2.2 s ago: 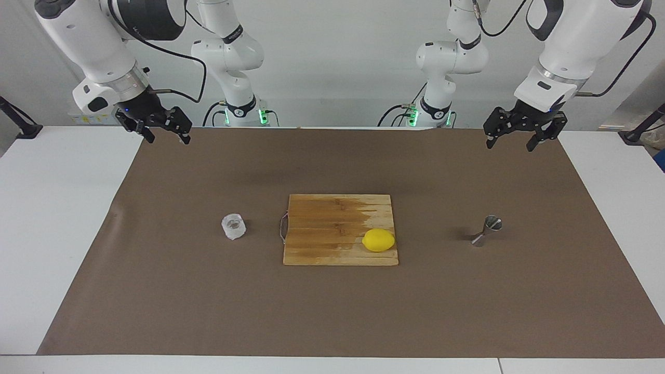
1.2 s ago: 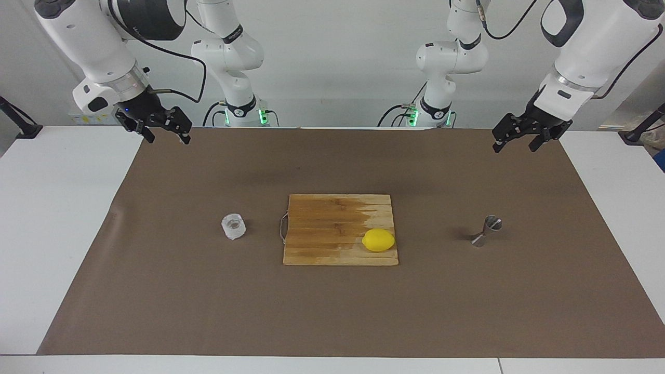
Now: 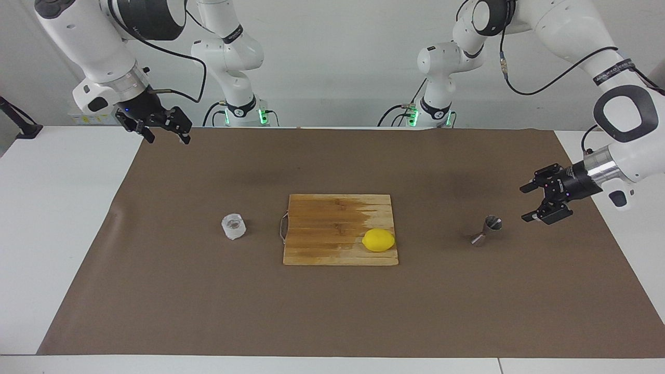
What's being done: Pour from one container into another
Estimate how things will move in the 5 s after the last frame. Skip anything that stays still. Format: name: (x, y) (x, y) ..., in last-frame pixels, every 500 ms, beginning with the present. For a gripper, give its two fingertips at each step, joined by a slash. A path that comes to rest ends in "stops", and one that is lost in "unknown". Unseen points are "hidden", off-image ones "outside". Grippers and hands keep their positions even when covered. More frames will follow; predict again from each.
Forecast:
metal jigger: (486, 231) (486, 231) (486, 231) (486, 231) (486, 231) (487, 230) (491, 228) (464, 204) (398, 193) (358, 192) (347, 205)
robot's left gripper: (535, 232)/(528, 203) (531, 248)/(517, 221) (509, 238)/(494, 213) (495, 245)/(478, 220) (495, 245)/(477, 220) (489, 242)/(479, 228) (493, 235)/(488, 229) (464, 214)/(459, 207) (390, 200)/(386, 193) (358, 200)/(353, 194) (347, 215)/(342, 209)

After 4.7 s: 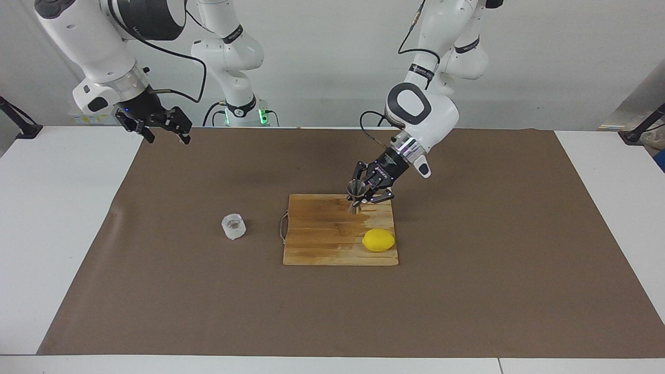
metal jigger: (355, 197) (339, 212) (333, 217) (334, 217) (340, 221) (338, 221) stops
robot's left gripper: (354, 208)/(349, 202) (339, 220)/(334, 215) (333, 227)/(328, 221) (332, 226)/(327, 221) (340, 232)/(336, 227) (338, 232)/(334, 227) (339, 233)/(334, 227) (333, 228)/(330, 223) (331, 225)/(328, 219) (332, 226)/(328, 219) (341, 232)/(328, 210)

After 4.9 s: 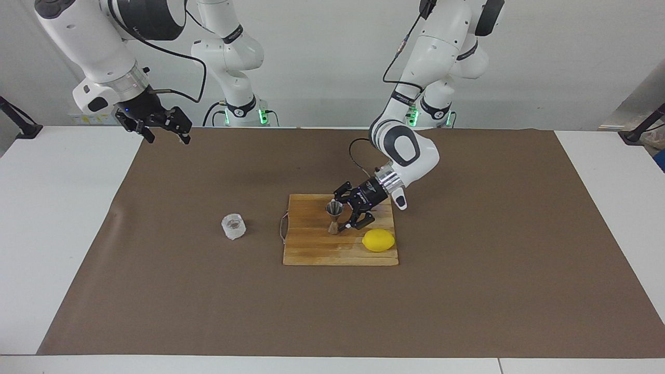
robot's left gripper: (338, 231)/(328, 213) (345, 232)/(336, 210) (358, 229)/(358, 210) (390, 235)/(399, 221) (428, 243)/(445, 232) (446, 238)/(475, 232) (468, 209)/(503, 206) (484, 154)/(520, 153) (495, 148)/(531, 148) (496, 144)/(531, 145) (490, 143)/(525, 145)
robot's right gripper: (153, 140)/(187, 141) (153, 140)/(187, 141) (153, 140)/(187, 141) (154, 139)/(188, 139) (156, 147)/(191, 134) (162, 177)/(185, 152) (187, 213)/(199, 186) (211, 228)/(222, 201) (224, 237)/(232, 212) (234, 239)/(240, 214) (241, 236)/(244, 223)

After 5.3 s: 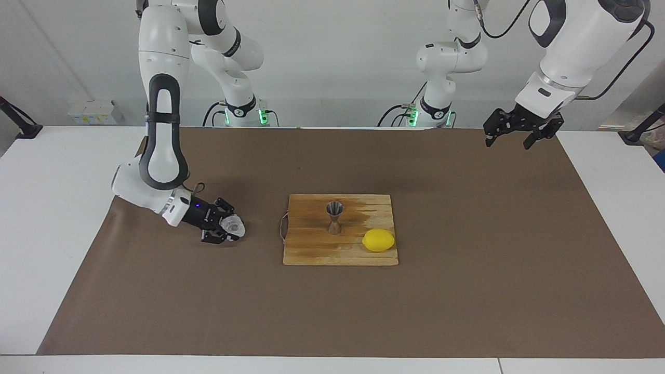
small clear glass: (233, 226) (262, 216) (293, 203) (311, 199) (317, 198) (318, 197) (319, 197) (319, 199) (320, 201) (322, 203) (310, 207)
robot's right gripper: (240, 238)/(243, 225) (267, 228)/(271, 213) (297, 216)/(302, 201) (311, 213)/(315, 199) (313, 213)/(316, 200) (316, 212)/(319, 200) (320, 210)/(322, 199) (318, 211)/(321, 200) (320, 215)/(323, 203) (321, 217)/(324, 204) (312, 223)/(315, 209)

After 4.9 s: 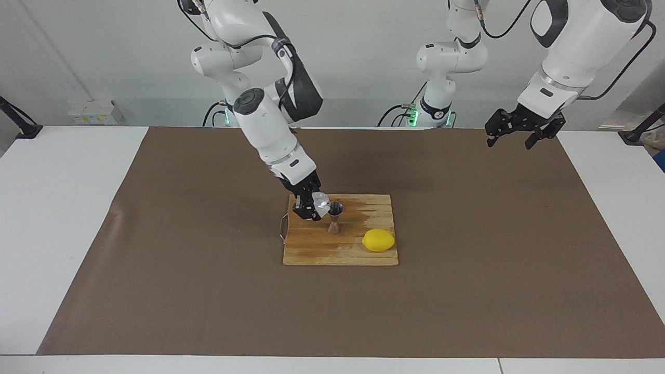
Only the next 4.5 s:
small clear glass: (318, 205) (278, 214) (236, 218) (226, 221) stops
robot's right gripper: (318, 220)/(321, 207) (283, 229)/(287, 215) (239, 232)/(244, 218) (231, 233)/(235, 221) (225, 237)/(234, 214) (205, 221)/(217, 195) (193, 215)/(213, 191) (189, 204)/(217, 189) (188, 182)/(220, 177) (164, 135)/(200, 136)

